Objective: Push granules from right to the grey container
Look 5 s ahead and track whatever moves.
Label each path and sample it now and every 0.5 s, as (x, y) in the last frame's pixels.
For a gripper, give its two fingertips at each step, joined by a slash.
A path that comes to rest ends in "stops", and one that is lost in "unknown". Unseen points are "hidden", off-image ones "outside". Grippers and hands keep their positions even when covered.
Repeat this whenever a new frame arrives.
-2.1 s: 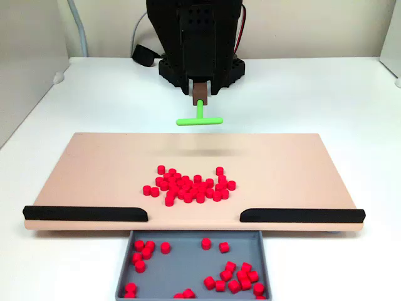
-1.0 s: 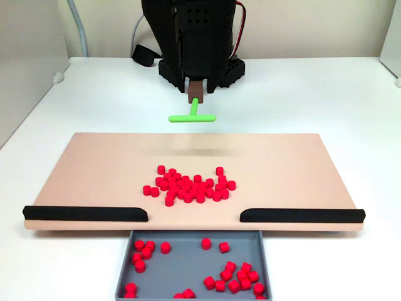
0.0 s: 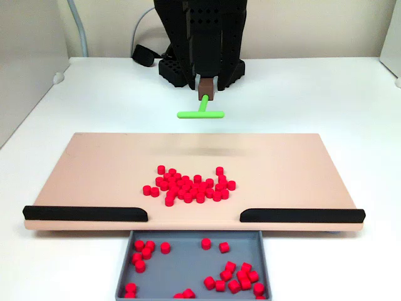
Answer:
green T-shaped pusher with brown handle: (204, 100) (192, 98) (175, 98) (133, 110) (93, 129) (97, 147) (100, 163) (102, 175) (108, 181) (114, 182) (119, 183)
gripper: (199, 86)/(206, 87) (199, 86)/(206, 87) (151, 85)/(158, 85) (107, 95)/(112, 92) (63, 126)/(69, 123) (72, 145)/(77, 140) (67, 161)/(72, 156) (70, 172)/(75, 168) (79, 181)/(83, 176) (85, 182)/(89, 178) (89, 183)/(93, 178)

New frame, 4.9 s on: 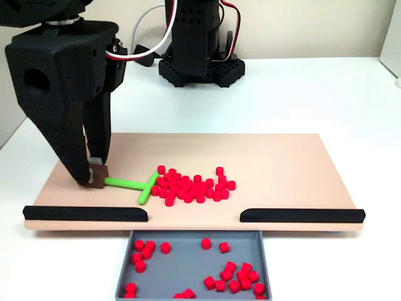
green T-shaped pusher with brown handle: (119, 182) (121, 183) (123, 187) (128, 191) (137, 195) (143, 198) (149, 201) (154, 206) (160, 211) (185, 151) (182, 96)
gripper: (89, 183)/(93, 178) (89, 183)/(94, 179) (92, 187)/(96, 182) (98, 189)/(103, 184) (106, 190)/(112, 186) (114, 191)/(120, 187) (120, 193)/(127, 189) (126, 195)/(134, 191) (135, 202)/(144, 199) (179, 138)/(189, 138) (173, 76)/(181, 77)

